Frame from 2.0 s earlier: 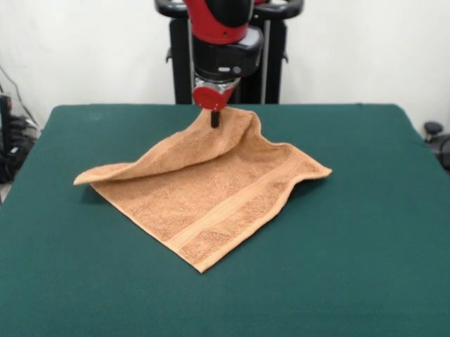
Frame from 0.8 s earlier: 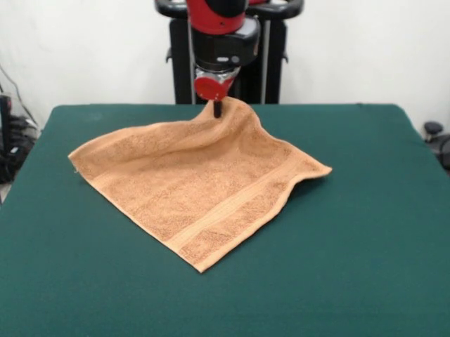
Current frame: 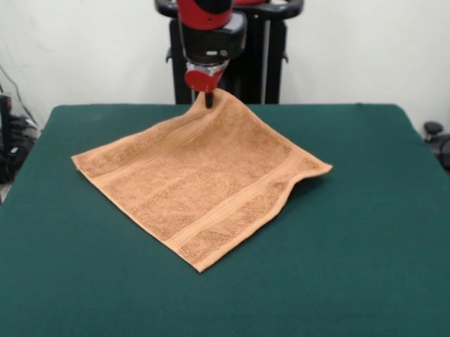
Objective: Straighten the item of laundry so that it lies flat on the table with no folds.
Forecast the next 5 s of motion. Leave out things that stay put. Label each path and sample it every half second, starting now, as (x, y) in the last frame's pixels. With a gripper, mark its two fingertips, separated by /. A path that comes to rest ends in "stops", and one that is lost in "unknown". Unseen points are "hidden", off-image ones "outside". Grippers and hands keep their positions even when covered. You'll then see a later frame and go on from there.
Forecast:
gripper: (208, 104)/(208, 104) (212, 107)/(212, 107) (203, 106)/(203, 106) (196, 103)/(196, 103) (195, 103)/(196, 102) (196, 109)/(200, 95) (197, 109)/(201, 96) (210, 110)/(212, 95) (213, 121)/(215, 106) (215, 147)/(216, 132) (225, 158)/(226, 142)

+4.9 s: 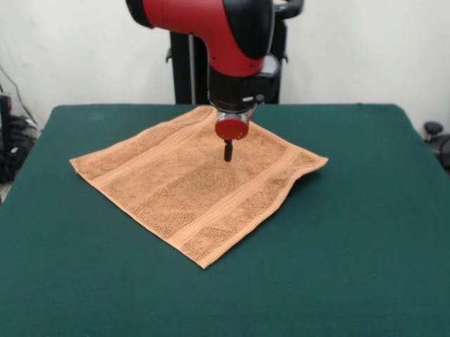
gripper: (224, 158)/(225, 142) (238, 155)/(238, 139) (245, 157)/(245, 140) (247, 161)/(247, 144) (261, 163)/(260, 146) (266, 164)/(265, 147) (267, 164)/(266, 146) (273, 165)/(272, 148) (278, 167)/(276, 150) (277, 169)/(276, 152) (277, 172)/(276, 155)

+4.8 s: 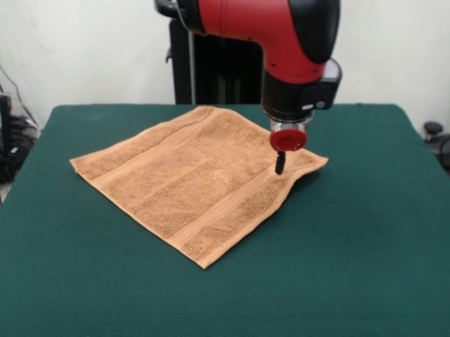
gripper: (277, 171)/(276, 153) (276, 176)/(275, 158) (276, 176)/(274, 159) (276, 177)/(274, 159) (275, 183)/(274, 165) (275, 183)/(274, 165) (278, 182)/(277, 165) (288, 179)/(287, 162) (295, 181)/(294, 163) (294, 181)/(293, 164) (296, 178)/(295, 161)

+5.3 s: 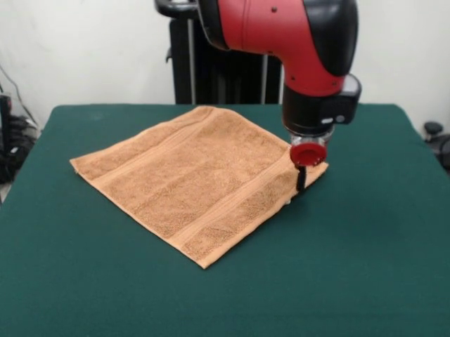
gripper: (298, 188)/(297, 172) (300, 198)/(299, 182) (301, 197)/(300, 181) (311, 188)/(310, 172) (305, 185)/(304, 169) (265, 180)/(269, 164) (261, 177)/(265, 162) (262, 177)/(265, 161) (264, 177)/(266, 161) (272, 185)/(268, 169) (263, 195)/(258, 179)

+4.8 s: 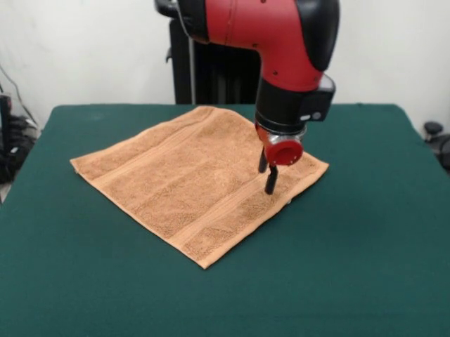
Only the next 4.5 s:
gripper: (266, 191)/(262, 175) (261, 199)/(256, 183) (258, 201)/(253, 185) (255, 204)/(249, 188) (252, 205)/(245, 189) (230, 219)/(217, 204) (209, 236)/(188, 224) (224, 252)/(200, 241) (229, 253)/(206, 242) (222, 244)/(199, 234)

